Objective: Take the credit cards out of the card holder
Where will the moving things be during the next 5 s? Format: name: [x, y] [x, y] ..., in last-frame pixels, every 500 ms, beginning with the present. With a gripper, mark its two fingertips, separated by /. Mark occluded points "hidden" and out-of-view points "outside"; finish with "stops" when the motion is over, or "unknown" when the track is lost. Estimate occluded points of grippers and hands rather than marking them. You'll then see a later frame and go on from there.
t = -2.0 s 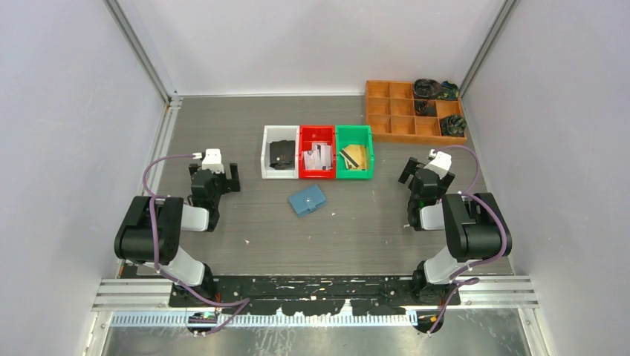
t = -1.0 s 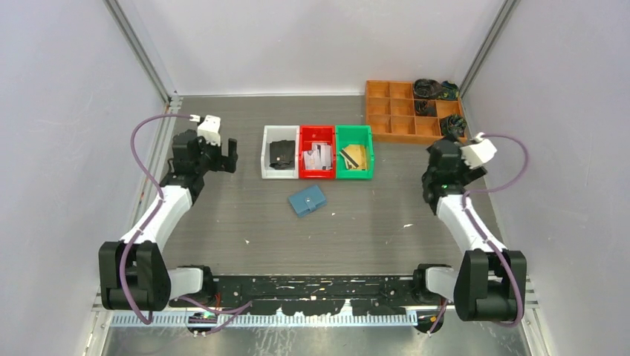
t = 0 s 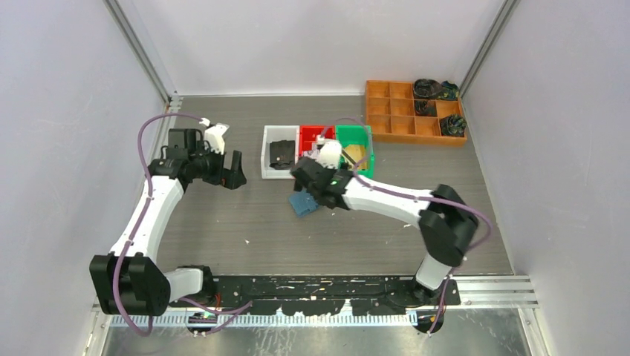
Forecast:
blue card holder: [307, 201] [307, 201] hidden hidden hidden hidden [311, 225] [311, 225] [310, 224] [310, 223] hidden
robot's left gripper: [220, 172]/[245, 180] [210, 169]/[237, 176] [208, 169]/[235, 176] [207, 168]/[234, 175] [209, 168]/[236, 176] [210, 166]/[237, 174] [211, 167]/[238, 175] [210, 166]/[237, 175] [210, 166]/[237, 175] [212, 168]/[239, 174] [223, 178]/[247, 177]
robot's right gripper: [306, 180]/[334, 184] [283, 187]/[311, 187] [290, 198]/[312, 196] [298, 213]/[317, 207] [298, 227]/[325, 217] [303, 228]/[332, 229] [300, 221]/[327, 227] [298, 213]/[325, 214] [295, 224]/[323, 222] [300, 221]/[320, 220] [288, 209]/[309, 207]

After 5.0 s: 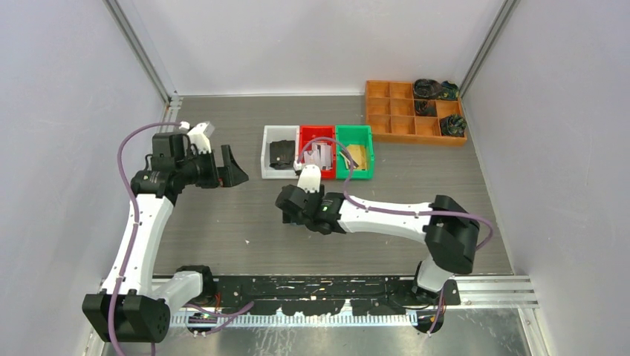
blue card holder: hidden hidden [256, 183] [254, 186] [255, 195] [253, 203] [253, 203] [254, 196] [257, 181] [251, 173] [234, 172]
robot's left gripper: [222, 178]/[246, 176] [239, 180]/[255, 174] [244, 178]/[255, 172] [248, 179]/[252, 178] [252, 185]/[254, 186] [251, 193]/[252, 195] [251, 193]/[252, 194] [250, 191]/[252, 197] [251, 201]/[252, 205] [249, 194]/[251, 195] [228, 190]/[234, 192]
robot's right gripper: [290, 210]/[311, 209] [266, 195]/[287, 193] [247, 191]/[269, 187] [238, 193]/[266, 188] [263, 179]/[278, 178] [256, 188]/[262, 188] [257, 188]/[260, 189] [260, 185]/[263, 185] [264, 169]/[266, 169] [260, 162]/[272, 164] [250, 171]/[270, 172]

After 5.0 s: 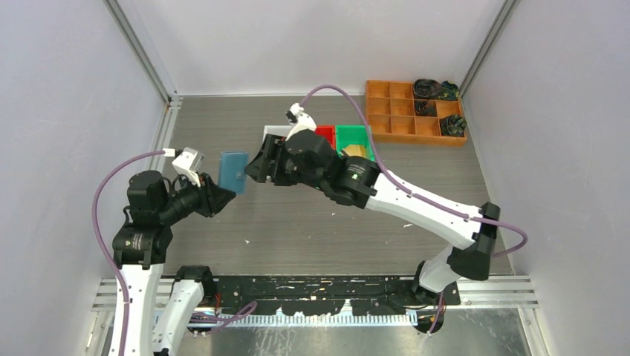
blue card holder: [232, 172] [231, 172] [231, 172] [231, 172] [232, 173] [234, 174] [241, 174] [245, 175] [249, 178] [251, 181] [260, 191]
robot's left gripper: [228, 190]/[233, 192] [227, 189]/[232, 191] [228, 189]/[233, 192] [226, 189]/[232, 192] [227, 189]/[232, 192] [227, 189]/[232, 192] [234, 190]/[239, 193] [239, 191]/[243, 194] [241, 194]/[245, 197] [244, 197]/[247, 201] [241, 192]/[250, 204]
robot's right gripper: [247, 170]/[267, 172] [234, 175]/[251, 175] [237, 172]/[248, 172] [233, 179]/[240, 179] [242, 177]/[242, 177] [264, 177]/[264, 177] [261, 177]/[284, 177] [252, 188]/[268, 187] [264, 185]/[270, 185] [265, 186]/[269, 185] [266, 192]/[267, 192]

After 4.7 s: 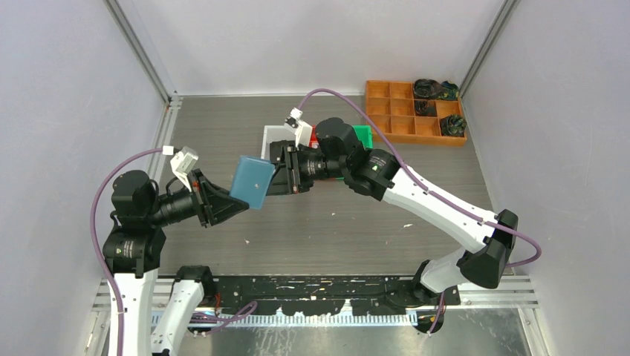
blue card holder: [252, 182] [267, 199] [273, 215] [264, 228] [260, 242] [255, 236] [251, 230] [247, 232] [243, 231] [240, 232] [248, 228]
robot's left gripper: [245, 199]/[248, 202] [235, 187]/[251, 199] [233, 197]/[248, 218] [235, 199]/[246, 223] [244, 203]/[253, 231] [248, 218]/[252, 248] [247, 203]/[252, 237] [247, 206]/[250, 239] [247, 209]/[249, 241] [245, 200]/[249, 235] [246, 220]/[246, 222]
robot's right gripper: [264, 192]/[268, 192] [267, 200]/[268, 200] [273, 209]/[274, 209] [276, 227]/[276, 226] [254, 239]/[254, 238] [257, 233]/[257, 232] [246, 237]/[246, 236] [238, 243]/[238, 243] [232, 231]/[232, 230] [224, 230]/[224, 230] [238, 214]/[237, 208]

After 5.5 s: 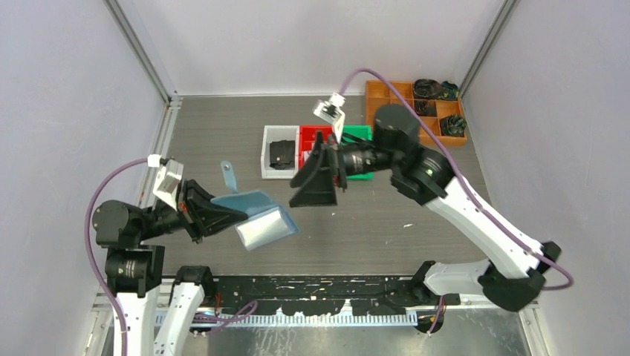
blue card holder: [257, 216] [256, 203] [253, 198] [251, 193] [251, 190] [252, 187] [252, 187] [251, 187] [251, 188] [251, 192] [255, 197]
robot's left gripper: [247, 210]/[247, 212] [248, 203]/[248, 204] [247, 203]/[248, 207] [241, 192]/[244, 198] [245, 184]/[245, 185] [246, 181]/[246, 182] [246, 182]/[246, 182] [246, 183]/[246, 184] [246, 186]/[246, 187] [245, 187]/[245, 196] [236, 200]/[239, 214]
robot's right gripper: [288, 203]/[289, 185] [274, 191]/[276, 172] [253, 190]/[253, 189] [250, 181]/[250, 180] [252, 190]/[256, 184] [272, 210]/[272, 202] [276, 210]/[276, 205] [269, 198]/[272, 190] [258, 188]/[260, 180] [256, 187]/[257, 185] [261, 189]/[262, 188]

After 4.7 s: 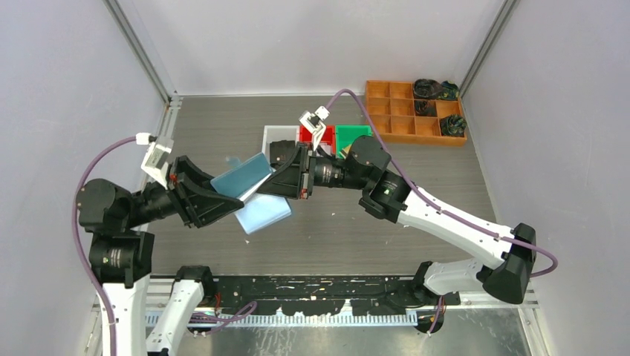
blue card holder: [252, 193] [257, 199] [252, 199] [252, 194] [249, 188] [247, 183] [243, 175] [241, 173] [249, 183] [254, 189] [260, 188]
robot's left gripper: [241, 189]/[243, 200] [237, 204]/[240, 217] [240, 198]/[242, 204] [241, 190]/[241, 191] [239, 183]/[239, 184] [239, 182]/[239, 184] [237, 177]/[238, 178] [238, 179]/[238, 180] [241, 185]/[241, 186] [240, 183]/[241, 189] [236, 208]/[238, 222]
robot's right gripper: [258, 186]/[259, 184] [262, 190]/[263, 189] [256, 195]/[256, 193] [255, 203]/[255, 197] [281, 217]/[279, 212] [277, 209]/[278, 205] [273, 197]/[274, 193] [263, 188]/[266, 182] [258, 176]/[259, 169] [257, 174]/[257, 173] [275, 172]/[275, 172]

